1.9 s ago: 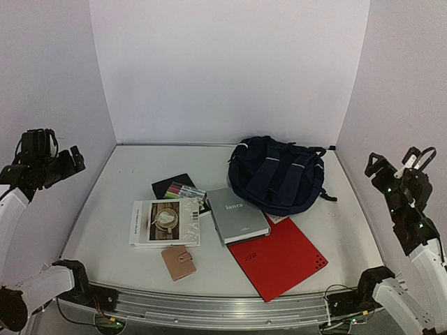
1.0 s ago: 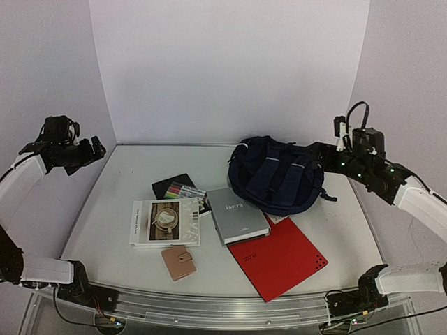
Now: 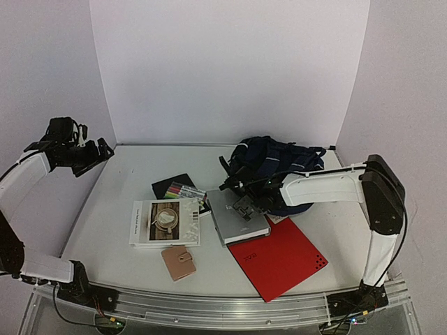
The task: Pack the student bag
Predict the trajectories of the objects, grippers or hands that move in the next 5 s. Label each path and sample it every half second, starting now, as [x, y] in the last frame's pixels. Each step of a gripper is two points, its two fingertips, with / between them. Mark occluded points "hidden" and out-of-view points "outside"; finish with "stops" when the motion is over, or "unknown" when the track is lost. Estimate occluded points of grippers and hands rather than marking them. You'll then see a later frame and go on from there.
navy backpack: [277, 174] [261, 154] [245, 134] [246, 137] [256, 159] [265, 183] [271, 201] [273, 200] [274, 201] [273, 203] [270, 204]
gray ianra book: [237, 214] [234, 216] [231, 217] [229, 220] [228, 221] [227, 222] [226, 223] [226, 223] [226, 224] [224, 228] [225, 229]
pack of colored markers: [185, 195] [182, 194] [178, 194] stops
left gripper: [114, 154]/[103, 139] [114, 154]/[103, 139] [114, 154]/[103, 139] [114, 154]/[104, 139] [116, 154]/[105, 139] [117, 154]/[106, 139] [119, 154]/[108, 140] [129, 155]/[116, 140] [146, 162]/[130, 146] [184, 178]/[166, 161] [217, 183]/[205, 168]
right gripper: [247, 221]/[233, 207] [254, 170]/[246, 160] [260, 120]/[258, 113] [277, 108]/[279, 103] [276, 136]/[278, 127] [265, 170]/[265, 155] [255, 196]/[253, 177] [244, 206]/[238, 189] [241, 212]/[234, 198] [260, 211]/[256, 198] [271, 209]/[269, 198]

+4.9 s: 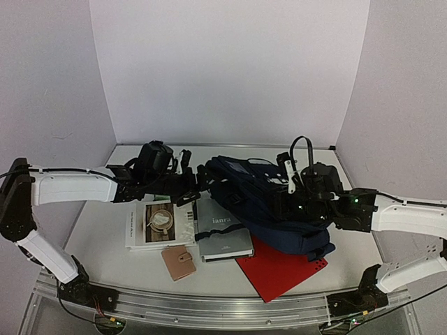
navy backpack: [271, 204] [269, 204] [248, 208] [228, 195] [227, 196] [228, 197] [232, 196] [239, 191] [238, 199] stops
red folder: [275, 251] [273, 253] [268, 258] [264, 257] stops
white book with coffee photo: [161, 224] [161, 224] [161, 224] [155, 224] [155, 224] [155, 224] [155, 224] [154, 223] [150, 223] stops
left gripper: [215, 183]/[203, 166] [223, 184]/[210, 172] [203, 176]/[198, 172] [180, 170]/[177, 165] [185, 188]/[177, 175] [188, 198]/[177, 180] [191, 195]/[182, 177] [198, 167]/[195, 163] [187, 163]/[180, 146] [185, 199]/[176, 185] [186, 209]/[178, 196]
right gripper: [270, 209]/[268, 198] [275, 209]/[272, 198] [247, 196]/[247, 179] [269, 166]/[278, 177] [271, 184]/[279, 182] [274, 196]/[280, 188] [278, 199]/[281, 194] [265, 205]/[268, 198] [252, 202]/[254, 181] [274, 222]/[281, 209] [273, 233]/[278, 221]

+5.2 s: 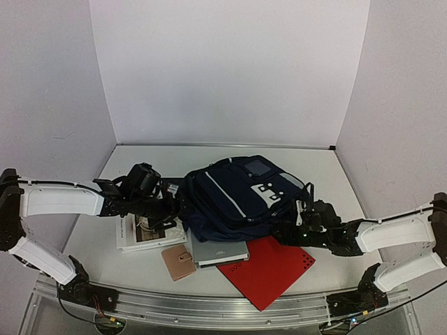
navy backpack: [240, 199] [240, 199] [237, 192] [234, 185] [233, 184] [233, 185] [232, 185] [237, 188] [244, 193] [241, 193] [237, 193]
left gripper: [190, 210]/[181, 196] [193, 212]/[185, 200] [188, 191]/[184, 187] [190, 173]/[186, 169] [190, 172]/[186, 168] [190, 172]/[186, 168] [190, 172]/[186, 168] [194, 176]/[190, 172] [199, 186]/[196, 182] [197, 201]/[194, 194] [196, 215]/[192, 206]
right gripper: [270, 234]/[277, 223] [271, 238]/[278, 227] [267, 233]/[275, 224] [263, 227]/[272, 219] [263, 226]/[272, 218] [261, 225]/[270, 217] [260, 224]/[268, 217] [252, 228]/[259, 219] [240, 232]/[247, 223] [241, 227]/[248, 217] [241, 222]/[248, 212]

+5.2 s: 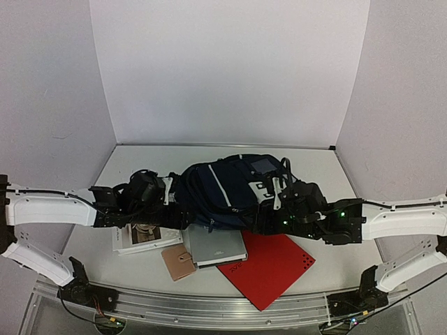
navy backpack: [236, 193] [236, 193] [236, 193] [236, 193] [237, 196] [236, 197] [237, 199] [236, 202] [234, 205] [228, 203] [228, 204]
gray ianra book: [216, 234] [216, 234] [216, 234] [216, 234] [214, 236] [212, 237] [211, 239] [210, 244] [210, 250] stops
red folder: [264, 257] [264, 257] [264, 257] [264, 257] [263, 258] [261, 260] [260, 261] [258, 261] [257, 262] stops
white book with coffee photo: [146, 225] [146, 225] [146, 225] [146, 225] [144, 226] [141, 227] [140, 227] [140, 228] [140, 228] [136, 231] [136, 231]
left gripper: [195, 221]/[191, 211] [205, 225]/[202, 216] [216, 229]/[213, 221] [212, 226]/[210, 222] [203, 223]/[202, 219] [196, 220]/[195, 216] [187, 207]/[186, 204] [179, 196]/[178, 193] [173, 187]/[172, 184] stops
right gripper: [242, 220]/[248, 209] [241, 219]/[247, 209] [240, 219]/[247, 209] [235, 222]/[242, 212] [218, 225]/[222, 217] [209, 225]/[211, 220] [218, 228]/[220, 224] [227, 232]/[228, 228] [230, 234]/[231, 227] [204, 219]/[204, 197] [191, 216]/[186, 195]

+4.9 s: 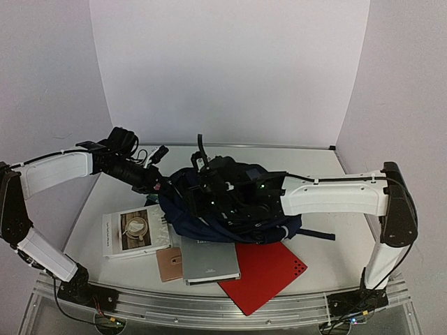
navy backpack: [228, 204] [228, 204] [228, 204] [238, 207] [251, 211] [242, 214] [244, 215] [244, 215] [254, 218] [268, 233] [268, 235]
left gripper: [172, 187]/[170, 184] [172, 188]/[171, 185] [170, 190]/[168, 187] [180, 191]/[179, 188] [198, 192]/[196, 189] [182, 193]/[181, 190] [184, 193]/[182, 191] [184, 193]/[182, 191] [198, 193]/[197, 190] [192, 183]/[188, 183] [207, 207]/[205, 203]
right gripper: [191, 216]/[186, 194] [191, 220]/[184, 200] [191, 218]/[186, 203] [209, 218]/[205, 206] [228, 221]/[223, 204] [207, 232]/[199, 211] [190, 230]/[182, 210] [191, 222]/[185, 206] [217, 216]/[213, 207] [235, 231]/[232, 222] [237, 234]/[234, 224]

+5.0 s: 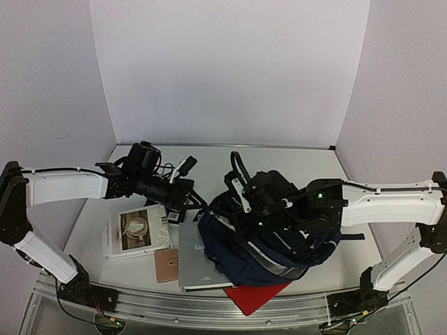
navy backpack: [268, 235] [268, 235] [268, 235] [269, 236] [269, 234] [268, 229] [265, 225] [250, 223] [245, 223] [246, 222] [254, 221]
gray ianra book: [207, 255] [207, 255] [207, 255] [207, 255] [207, 255] [207, 255] [206, 255] [201, 255] [198, 256] stops
tan wallet: [168, 265] [168, 265] [168, 265] [168, 265] [168, 265] [168, 265] [168, 265] [163, 266] [159, 267] stops
left gripper: [207, 207]/[205, 203] [212, 213]/[210, 209] [212, 215]/[211, 211] [213, 216]/[212, 213] [212, 213]/[211, 210] [212, 205]/[211, 203] [207, 200]/[206, 197] [187, 205]/[186, 202] [182, 210]/[181, 207] [186, 210]/[185, 206] [198, 208]/[197, 204]
right gripper: [237, 234]/[234, 224] [237, 234]/[234, 224] [237, 234]/[234, 224] [237, 234]/[234, 225] [237, 233]/[234, 223] [236, 227]/[233, 217] [235, 227]/[230, 215] [208, 251]/[198, 231] [189, 266]/[180, 242] [198, 266]/[193, 243] [240, 251]/[231, 234]

